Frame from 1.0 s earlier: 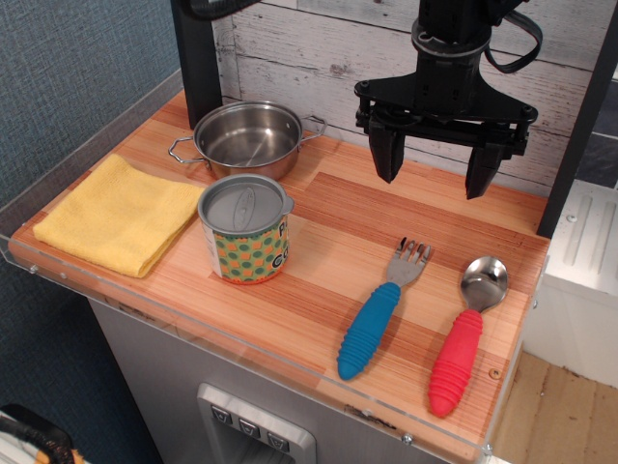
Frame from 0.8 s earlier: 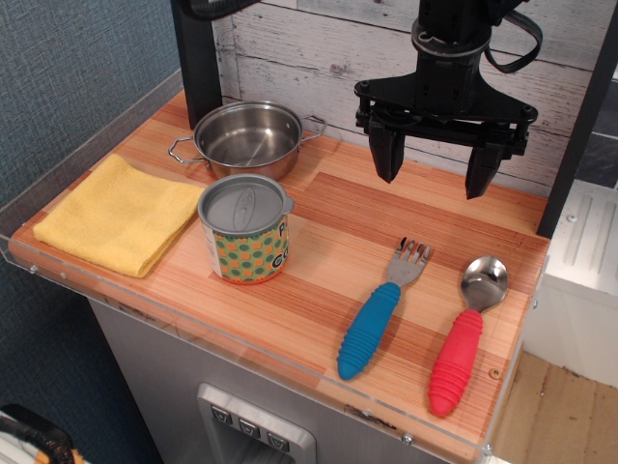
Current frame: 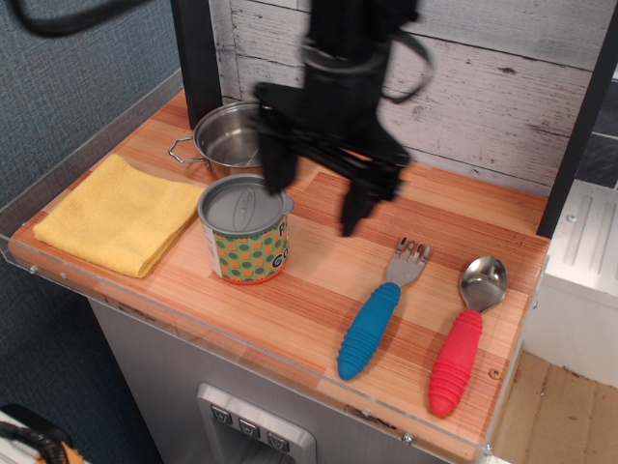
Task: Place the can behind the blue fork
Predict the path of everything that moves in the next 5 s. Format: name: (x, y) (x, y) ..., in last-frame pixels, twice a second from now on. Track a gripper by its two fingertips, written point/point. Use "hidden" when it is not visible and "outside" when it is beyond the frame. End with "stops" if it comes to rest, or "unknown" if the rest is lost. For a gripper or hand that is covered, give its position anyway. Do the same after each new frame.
green and orange dotted can: (246, 229) (246, 229) (246, 229) (249, 227) (261, 218) (289, 205) (324, 191) (358, 182) (389, 175) (413, 176) (418, 176)
black robot gripper: (275, 193)/(347, 235) (195, 206)/(247, 253) (140, 223)/(174, 270) (161, 225)/(191, 269) (186, 212)/(216, 255) (222, 196)/(254, 238) (261, 181)/(294, 223) (295, 169)/(330, 211) (325, 160)/(362, 199) (346, 161)/(384, 201) (323, 139)/(367, 177)

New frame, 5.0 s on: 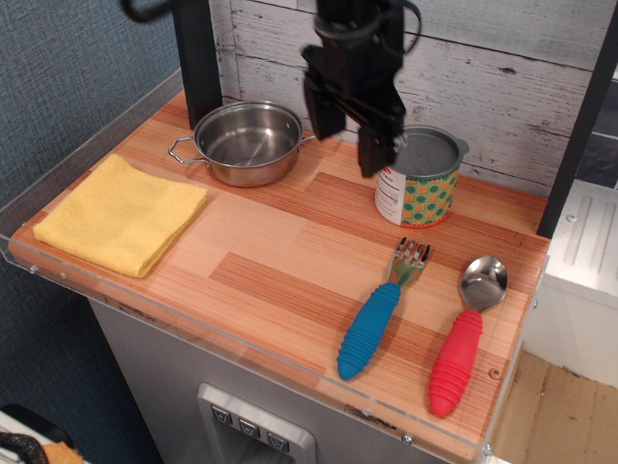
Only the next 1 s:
black robot gripper: (323, 139)/(367, 177) (284, 121)/(345, 147) (212, 117)/(281, 134)

